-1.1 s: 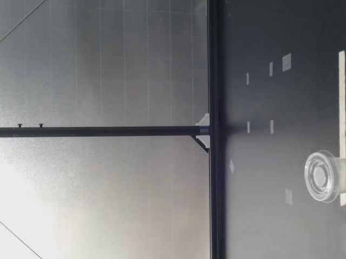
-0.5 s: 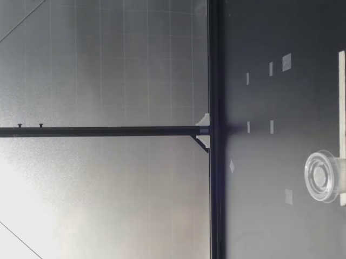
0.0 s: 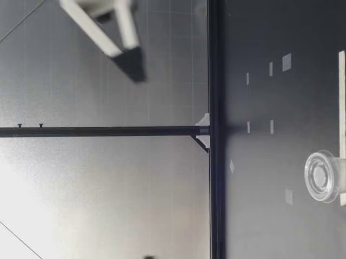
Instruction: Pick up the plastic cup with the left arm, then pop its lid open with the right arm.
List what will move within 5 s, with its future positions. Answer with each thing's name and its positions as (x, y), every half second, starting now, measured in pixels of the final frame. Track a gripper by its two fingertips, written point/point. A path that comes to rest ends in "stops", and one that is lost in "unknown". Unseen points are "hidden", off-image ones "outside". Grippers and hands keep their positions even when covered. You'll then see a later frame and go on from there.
clear plastic cup: (328, 176) (328, 176) (328, 176) (328, 176) (328, 176) (328, 176) (329, 172) (330, 169) (329, 167) (217, 163) (144, 157)
clear plastic lid: (321, 176) (321, 176) (321, 176) (321, 176) (321, 176) (321, 176) (324, 167) (326, 158) (325, 158) (210, 156) (136, 152)
left gripper: (148, 257)/(152, 258) (212, 238)/(224, 247) (267, 221)/(285, 232) (315, 205)/(339, 214) (320, 194)/(345, 199) (321, 182)/(345, 186) (322, 176)/(345, 180) (323, 170)/(345, 175) (322, 169)/(345, 169) (223, 161)/(242, 158) (149, 152)/(164, 145)
right gripper: (141, 81)/(142, 79) (210, 116)/(209, 114) (255, 140)/(253, 138) (284, 155)/(281, 154) (296, 161)/(292, 159) (303, 163)/(298, 161) (314, 156)/(309, 155) (325, 148)/(319, 148) (319, 148)/(315, 147) (165, 108)/(204, 102) (135, 110)/(187, 122)

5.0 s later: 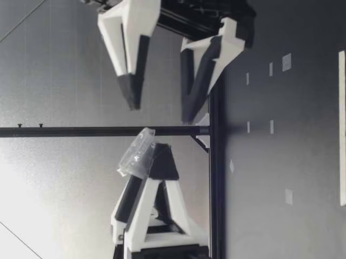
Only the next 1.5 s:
clear plastic cup: (144, 157) (148, 156) (153, 156) (158, 155)
left gripper: (149, 152)/(164, 145) (155, 150)/(173, 141) (160, 150)/(177, 141) (165, 150)/(182, 141)
right gripper: (135, 110)/(187, 122) (0, 80)/(0, 81) (41, 73)/(40, 81) (83, 67)/(81, 81)

